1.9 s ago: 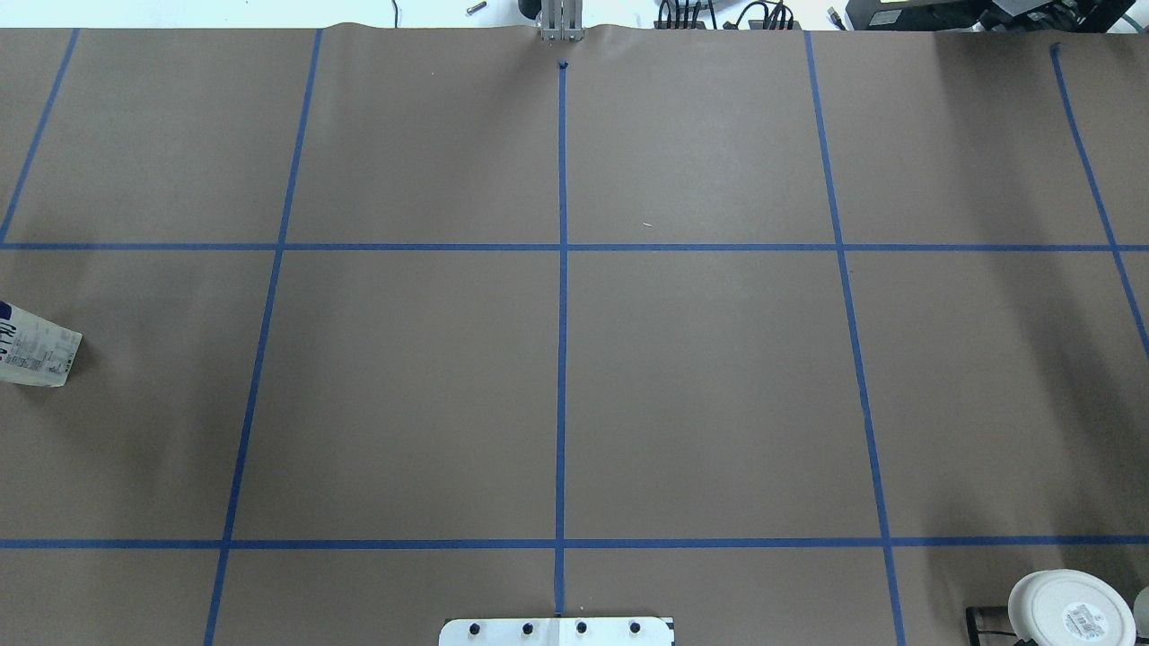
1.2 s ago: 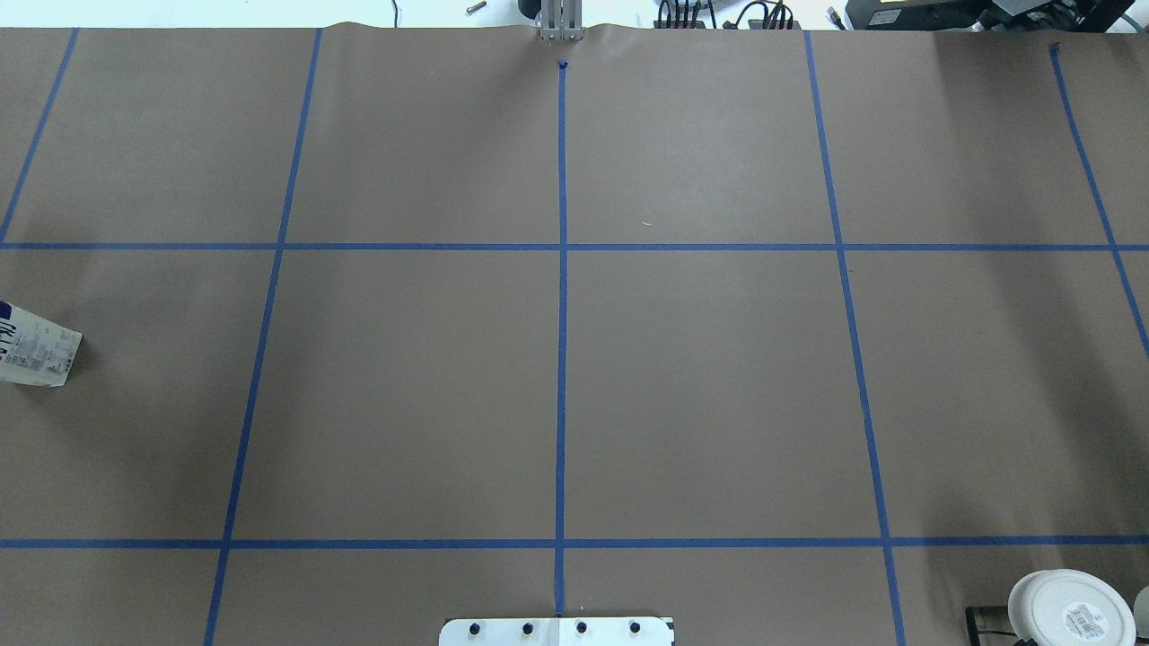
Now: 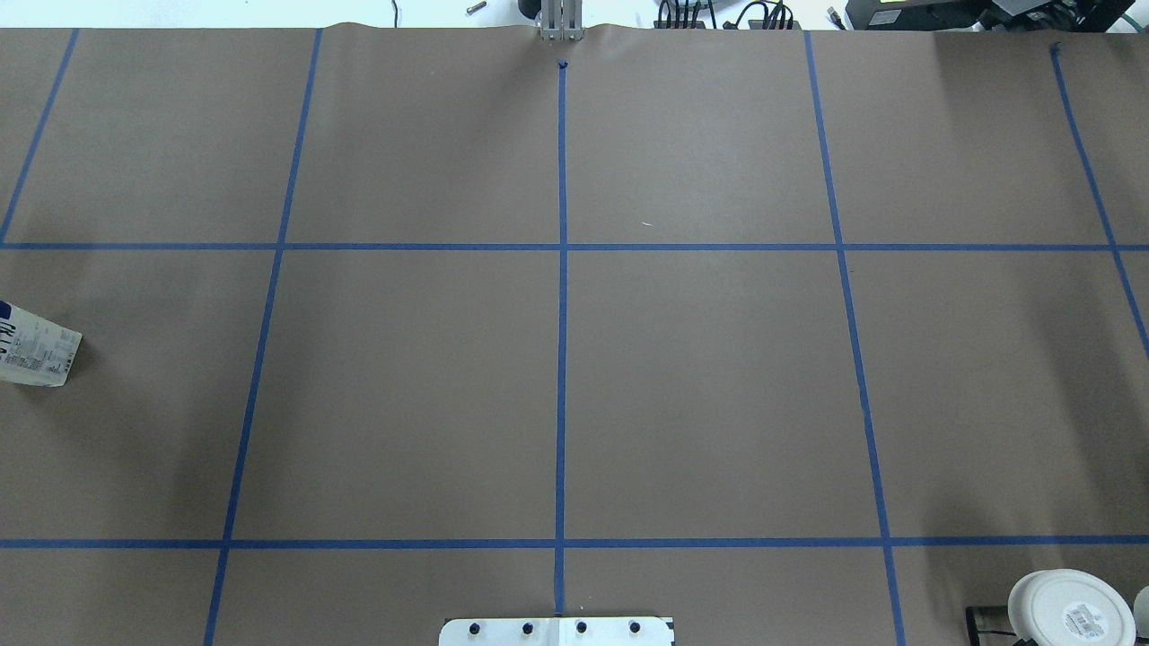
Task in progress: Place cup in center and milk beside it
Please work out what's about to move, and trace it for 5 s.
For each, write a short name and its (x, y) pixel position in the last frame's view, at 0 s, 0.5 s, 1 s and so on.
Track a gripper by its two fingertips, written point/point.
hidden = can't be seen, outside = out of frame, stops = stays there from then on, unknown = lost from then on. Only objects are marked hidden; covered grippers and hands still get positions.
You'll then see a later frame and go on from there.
white mug: hidden hidden hidden hidden hidden hidden (1031, 202) (703, 202) (635, 215) (568, 227) (562, 228)
robot's right gripper: outside outside outside outside outside outside (1077, 193)/(1080, 194) (720, 207)/(722, 209) (596, 214)/(598, 217) (576, 190)/(603, 220) (639, 159)/(692, 209)

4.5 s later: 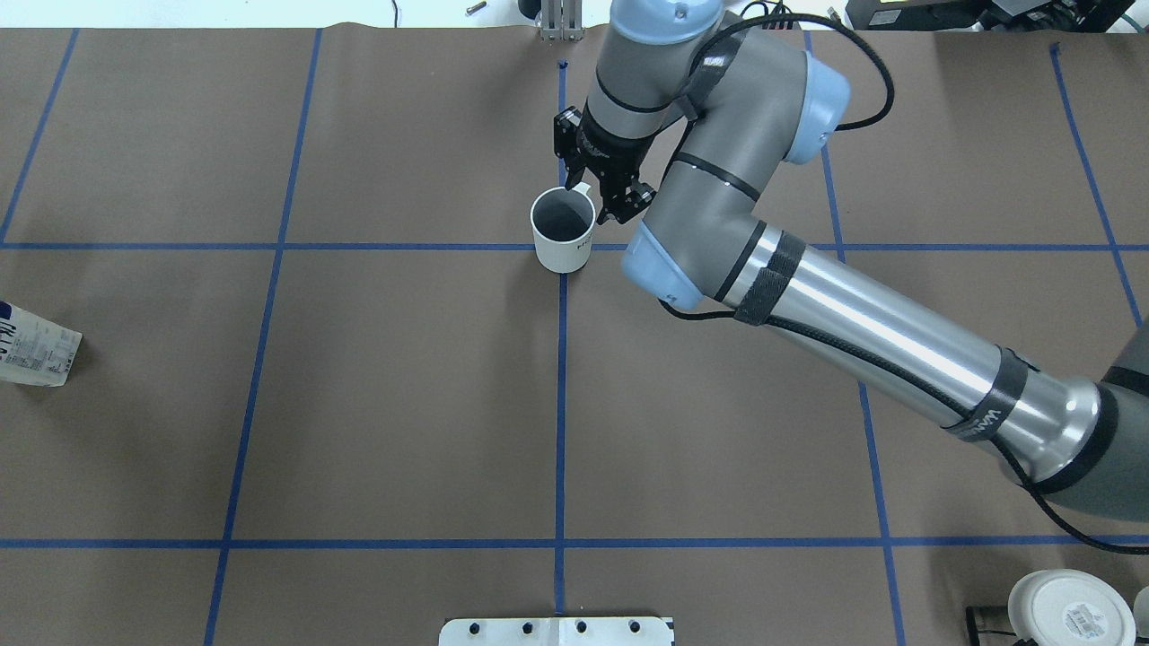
blue and white milk carton: (25, 345) (27, 344) (30, 343) (31, 343) (31, 343) (34, 338) (41, 331) (68, 312) (242, 204) (407, 187) (474, 196)
robot's left gripper: outside outside outside outside outside outside outside outside/(27, 285) (188, 137)/(229, 137) (398, 146)/(435, 143) (459, 167)/(495, 162)
robot's right gripper: (580, 185)/(609, 217) (642, 159)/(695, 209) (655, 165)/(708, 214) (663, 172)/(716, 220) (666, 178)/(719, 225) (669, 182)/(722, 229) (685, 179)/(739, 224) (756, 167)/(813, 208) (855, 189)/(918, 222) (888, 194)/(954, 223) (889, 195)/(955, 223)

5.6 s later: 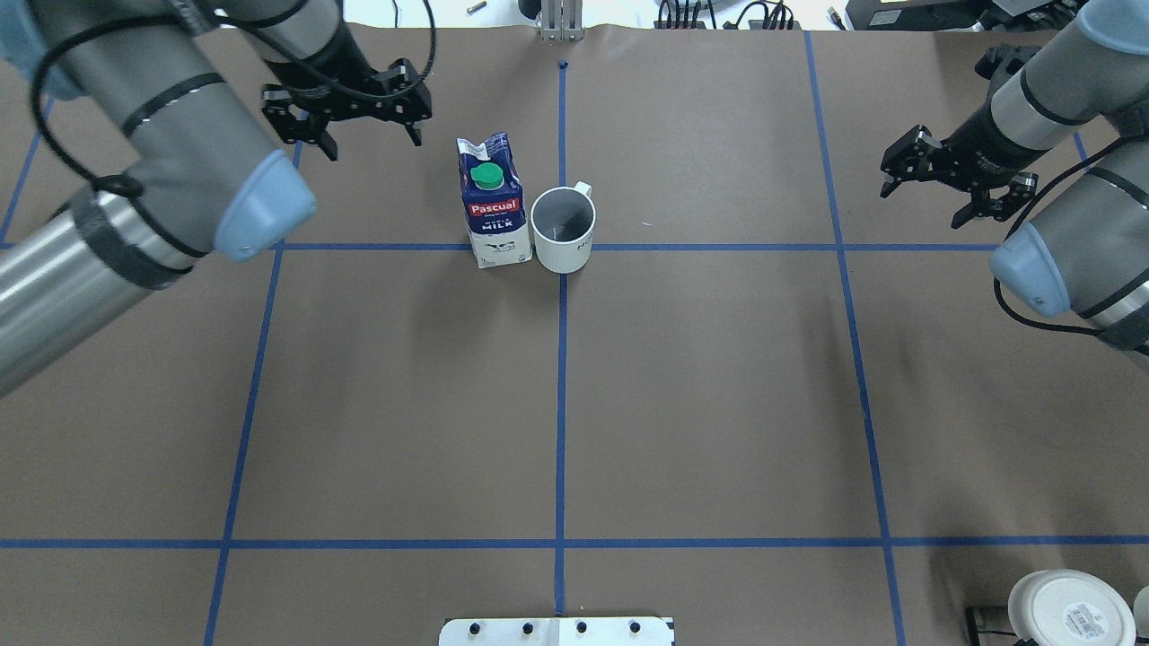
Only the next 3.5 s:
robot's left gripper: (337, 152)/(413, 140) (142, 175)/(221, 167) (14, 198)/(90, 209) (11, 202)/(83, 214) (16, 199)/(88, 212) (18, 195)/(90, 208) stops
robot's right gripper: (885, 194)/(950, 222) (889, 195)/(955, 217) (952, 155)/(1020, 168) (1007, 136)/(1073, 144) (1009, 135)/(1074, 142) (1004, 138)/(1069, 145) stops

